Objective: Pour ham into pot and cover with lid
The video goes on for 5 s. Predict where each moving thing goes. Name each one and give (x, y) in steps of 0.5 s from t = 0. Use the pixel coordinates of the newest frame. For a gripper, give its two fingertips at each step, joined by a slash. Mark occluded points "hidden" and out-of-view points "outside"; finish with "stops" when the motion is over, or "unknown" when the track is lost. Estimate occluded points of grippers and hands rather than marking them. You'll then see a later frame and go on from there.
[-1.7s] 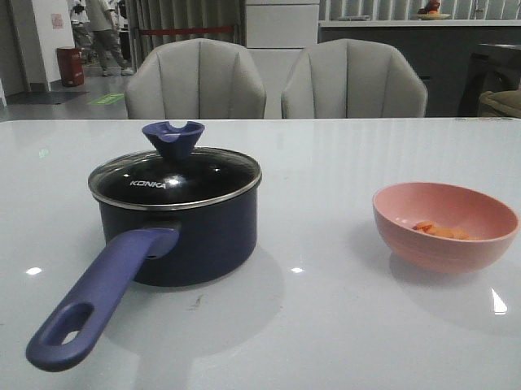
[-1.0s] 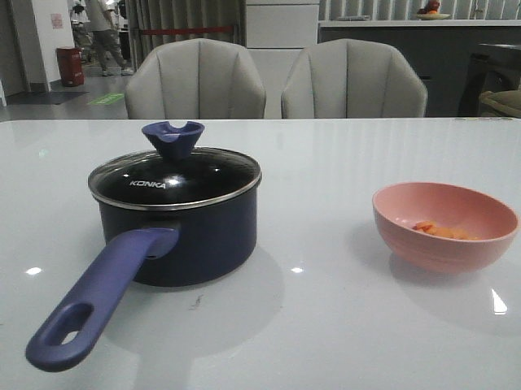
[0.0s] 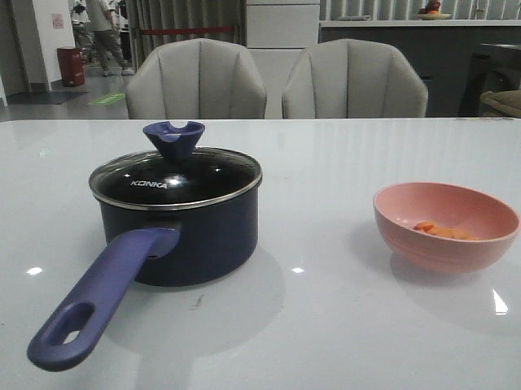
glass pot lid with blue knob: (174, 171) (174, 171) (174, 171) (174, 171) (174, 171) (174, 171) (174, 171) (174, 171) (174, 171) (175, 170) (167, 157)
left gripper: outside outside outside outside (0, 31)/(13, 32) (65, 66)/(118, 69) (124, 103)/(204, 107) (136, 127)/(215, 132) (139, 140)/(215, 144) (140, 140)/(213, 144) (131, 126)/(205, 129)

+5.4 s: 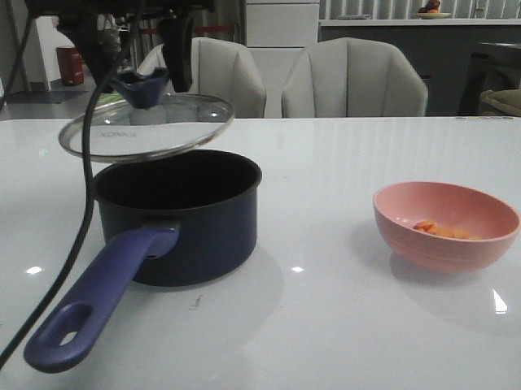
glass pot lid with blue knob: (147, 120) (95, 162) (43, 203) (14, 232) (16, 244) stops
left gripper: (106, 89)/(182, 90) outside outside outside (0, 210)/(1, 212) (0, 114)/(4, 115) outside outside outside outside outside

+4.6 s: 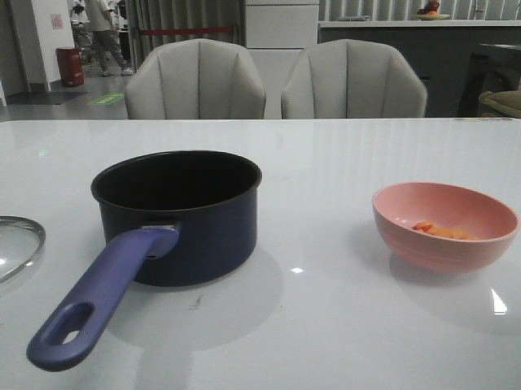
pink bowl: (446, 227) (446, 227) (446, 227) (446, 227) (447, 223) (354, 162) (260, 101) (178, 57) (169, 64) (164, 83) (159, 103)
orange ham slices: (444, 233) (444, 233) (444, 233) (445, 233) (445, 230) (354, 175) (263, 121) (172, 98) (173, 105) hidden hidden
right gripper: outside outside outside (491, 208)/(519, 213) (481, 231)/(498, 236) (391, 161)/(409, 166) (301, 93)/(319, 96) (222, 55)/(235, 60) (194, 92)/(206, 99) (196, 118)/(209, 123) (199, 143)/(211, 148)

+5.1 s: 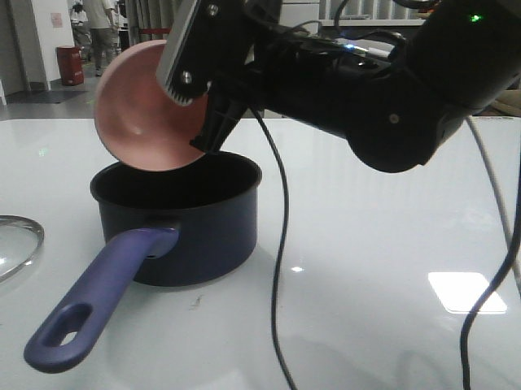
pink bowl: (159, 106) (232, 66) (335, 81) (433, 167) (447, 218) (444, 224) stops
right gripper: (199, 146)/(212, 151) (274, 81)/(289, 86) (377, 83)/(395, 88) (474, 172)/(492, 177) (480, 215)/(510, 214) (479, 156)/(514, 155) (488, 57)/(519, 57) outside outside outside outside

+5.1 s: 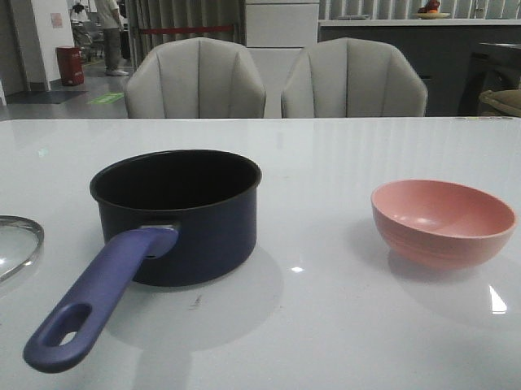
glass pot lid with blue knob: (16, 246) (16, 246) (16, 246) (16, 246) (17, 246) (19, 227) (26, 146) (115, 129) (152, 143) (160, 161) (164, 164)
left gripper: outside outside outside (0, 219)/(0, 223) (0, 224)/(0, 229) (0, 211)/(2, 215) (3, 129)/(11, 133) (81, 112)/(139, 116) (116, 126)/(181, 131) (127, 143)/(191, 147) (132, 145)/(196, 150)

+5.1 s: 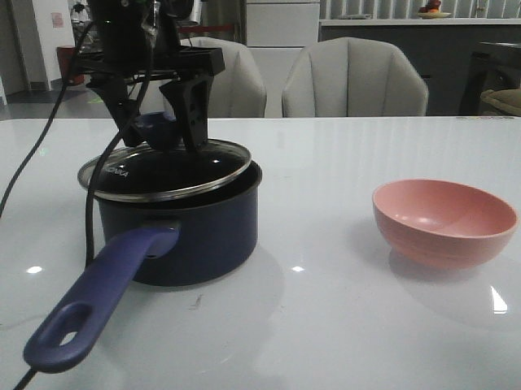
glass pot lid with blue knob: (164, 164) (180, 167) stops
left gripper: (133, 145)/(196, 150) (150, 149)/(213, 157) (145, 148)/(209, 160) (127, 100)/(197, 110) (109, 53)/(186, 60) outside outside outside outside outside outside

